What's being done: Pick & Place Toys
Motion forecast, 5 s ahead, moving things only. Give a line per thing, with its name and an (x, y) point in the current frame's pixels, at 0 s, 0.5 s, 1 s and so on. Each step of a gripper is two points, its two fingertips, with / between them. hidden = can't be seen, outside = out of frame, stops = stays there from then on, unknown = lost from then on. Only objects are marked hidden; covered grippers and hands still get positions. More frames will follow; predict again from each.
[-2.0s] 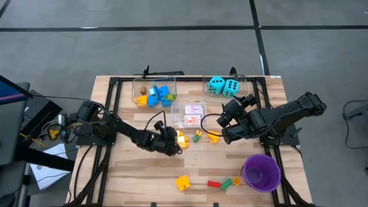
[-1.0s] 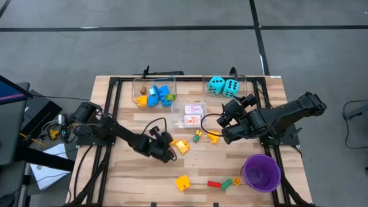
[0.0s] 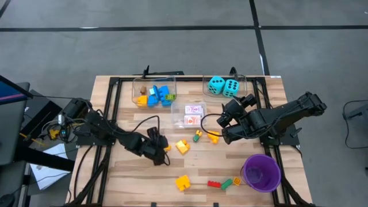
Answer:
yellow toy block: (166, 147) (166, 147) (166, 147) (166, 145) (160, 137) (151, 102) (145, 91) (144, 92) stops
robot's left gripper: (163, 138)/(166, 152) (165, 139)/(166, 152) (163, 140)/(164, 151) (164, 143)/(164, 147) (159, 136)/(160, 140) (149, 101)/(153, 104) (143, 92)/(147, 94) (141, 94)/(145, 96) (139, 93)/(144, 95) (138, 92)/(144, 95) (148, 98)/(154, 102)

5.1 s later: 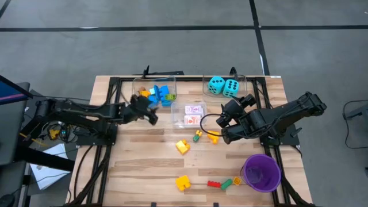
red toy brick: (214, 184) (214, 184) (214, 184) (214, 184) (214, 184) (214, 184) hidden hidden hidden (212, 181) (208, 175)
robot's left gripper: (153, 102)/(158, 107) (167, 124)/(168, 137) (167, 123)/(169, 139) (167, 121)/(168, 138) (156, 112)/(158, 130) (151, 108)/(154, 126) (150, 107)/(153, 125) (150, 111)/(153, 129) stops
robot's right gripper: (222, 103)/(231, 96) (222, 103)/(231, 96) (221, 106)/(231, 98) (212, 138)/(214, 127) (204, 157)/(206, 144) (204, 173)/(207, 162) (207, 190)/(209, 179) (210, 189)/(212, 177) (213, 187)/(215, 176) (213, 185)/(215, 179) (211, 181)/(211, 178)

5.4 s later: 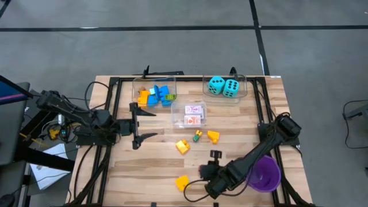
red toy brick: (205, 170) (193, 144) (187, 143) (183, 140) (182, 137) (183, 137) (175, 128) (156, 106) (148, 96) (146, 96) (144, 98)
robot's left gripper: (156, 115)/(157, 133) (168, 133)/(166, 149) (178, 137)/(176, 153) (181, 135)/(181, 151) (182, 132)/(183, 143) (182, 135)/(182, 139) (179, 127)/(180, 131) (156, 99)/(159, 102) (146, 95)/(149, 96) (145, 94)/(148, 95) (143, 93)/(150, 95)
robot's right gripper: (204, 169)/(205, 166) (193, 144)/(194, 141) (188, 143)/(188, 140) (184, 139)/(184, 136) (183, 138)/(184, 135) (183, 138)/(184, 135) (184, 138)/(187, 130) (192, 130)/(196, 122) (193, 124)/(198, 117) stops

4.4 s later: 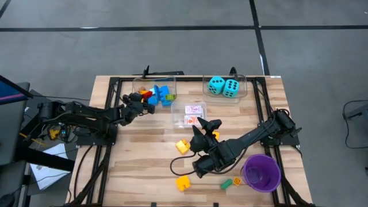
robot's left gripper: (145, 94)/(148, 95) (144, 93)/(149, 95) (143, 93)/(151, 96) (148, 94)/(155, 98) (147, 92)/(153, 97) (146, 88)/(153, 93) (144, 85)/(151, 90) stops
robot's right gripper: (193, 124)/(198, 117) (193, 125)/(198, 117) (193, 125)/(198, 117) (198, 118)/(205, 111) (211, 114)/(217, 108) (210, 125)/(216, 119) (211, 140)/(215, 132) stops

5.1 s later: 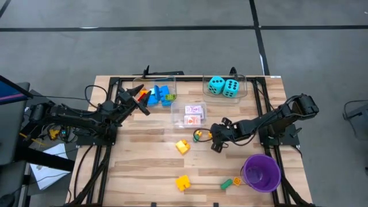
yellow stepped toy block: (213, 137) (210, 140) (207, 142) (207, 143) (205, 144) hidden (213, 154) (212, 153) hidden hidden hidden
robot's left gripper: (144, 85)/(151, 90) (155, 96)/(158, 105) (156, 98)/(159, 107) (155, 96)/(159, 106) (155, 95)/(158, 104) (155, 95)/(158, 104) (155, 95)/(158, 104) (156, 96)/(159, 105) stops
robot's right gripper: (212, 138)/(214, 132) (205, 145)/(205, 141) (206, 141)/(206, 138) (206, 148)/(210, 136) (207, 152)/(210, 138) (212, 161)/(214, 146) (217, 165)/(213, 149) (217, 164)/(210, 150) (217, 161)/(210, 148) (218, 161)/(211, 148) (217, 157)/(211, 144)

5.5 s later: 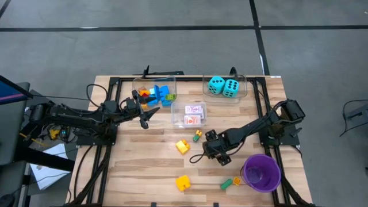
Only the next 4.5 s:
yellow stepped toy block: hidden hidden hidden (196, 148) (187, 128) (184, 113) (184, 113) (184, 113) (184, 113) (179, 108)
robot's left gripper: (157, 98)/(160, 107) (157, 98)/(160, 107) (157, 98)/(160, 107) (158, 101)/(161, 111) (160, 107)/(161, 117) (167, 107)/(168, 117) (180, 110)/(182, 118) (183, 109)/(186, 117) (184, 110)/(185, 114) (181, 108)/(183, 112)
robot's right gripper: (216, 157)/(209, 144) (217, 155)/(209, 146) (215, 157)/(208, 148) (200, 153)/(196, 143) (189, 130)/(189, 122) (186, 115)/(187, 108) (186, 116)/(187, 109) (186, 117)/(187, 110) (185, 118)/(186, 111) (184, 120)/(188, 110)

